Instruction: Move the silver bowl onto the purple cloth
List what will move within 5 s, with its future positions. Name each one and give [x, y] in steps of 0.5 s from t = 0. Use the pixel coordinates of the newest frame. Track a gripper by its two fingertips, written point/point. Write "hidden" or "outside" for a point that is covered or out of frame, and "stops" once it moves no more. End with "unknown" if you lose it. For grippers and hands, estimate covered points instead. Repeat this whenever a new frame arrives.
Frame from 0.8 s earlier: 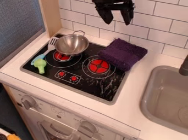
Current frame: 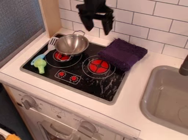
silver bowl: [72, 45] [72, 45] [72, 45] [72, 46] [70, 45] [67, 43] [64, 42] [81, 31] [102, 35] [112, 44] [114, 47]
black robot gripper: [89, 31]/[106, 34] [74, 40]/[90, 46] [71, 44]/[86, 52] [72, 47]/[86, 55] [73, 48]/[84, 55] [73, 47]/[80, 52] [73, 47]/[76, 49] [91, 35]/[93, 37] [112, 40]/[114, 42] [121, 51]/[124, 53] [117, 49]/[128, 57]

